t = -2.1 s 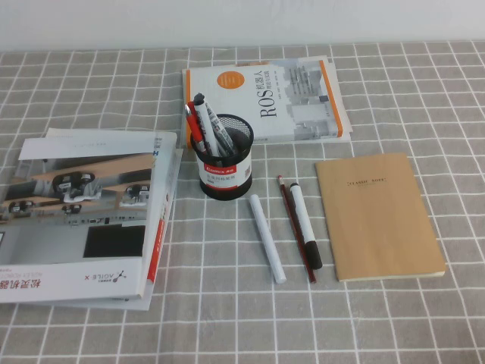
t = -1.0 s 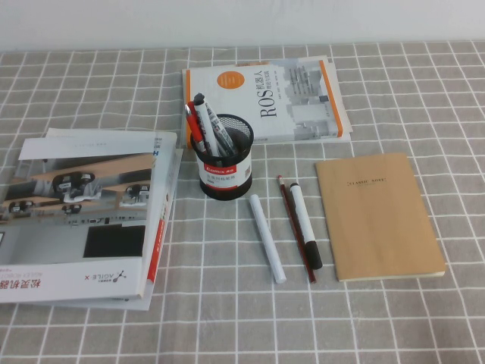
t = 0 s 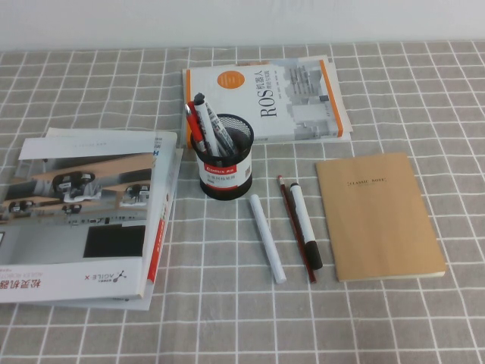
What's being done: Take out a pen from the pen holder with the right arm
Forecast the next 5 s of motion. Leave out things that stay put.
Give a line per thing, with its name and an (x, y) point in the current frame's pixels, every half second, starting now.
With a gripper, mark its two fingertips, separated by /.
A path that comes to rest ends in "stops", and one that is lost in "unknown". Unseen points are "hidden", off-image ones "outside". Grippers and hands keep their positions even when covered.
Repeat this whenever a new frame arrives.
black robot gripper: outside (458, 245)/(460, 231) (351, 230)/(360, 219) (251, 191)/(277, 181) (226, 150)/(253, 135) (203, 136)/(233, 120) (193, 124)/(223, 109) (195, 119)/(220, 107) (201, 118)/(213, 111) (201, 118)/(212, 112) (199, 109)/(211, 104)

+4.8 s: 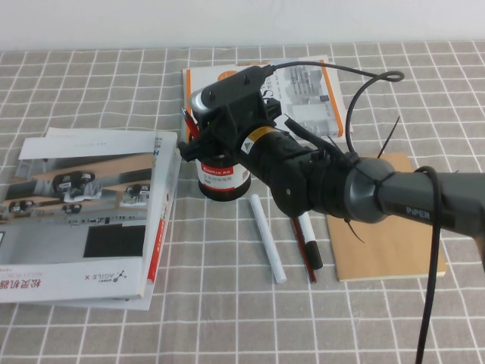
white marker with black cap: hidden (210, 124) (214, 77) (259, 170) (284, 212) (287, 232) (285, 231) (282, 233) stops
black robot gripper: (200, 116)/(211, 111) (198, 99)/(209, 94) (201, 47)/(214, 42) (237, 132)/(250, 128) (265, 172)/(277, 168) (271, 198)/(284, 194) (270, 198)/(283, 194) (265, 199)/(290, 193) (315, 197)/(339, 190) (416, 269)/(434, 258) outside

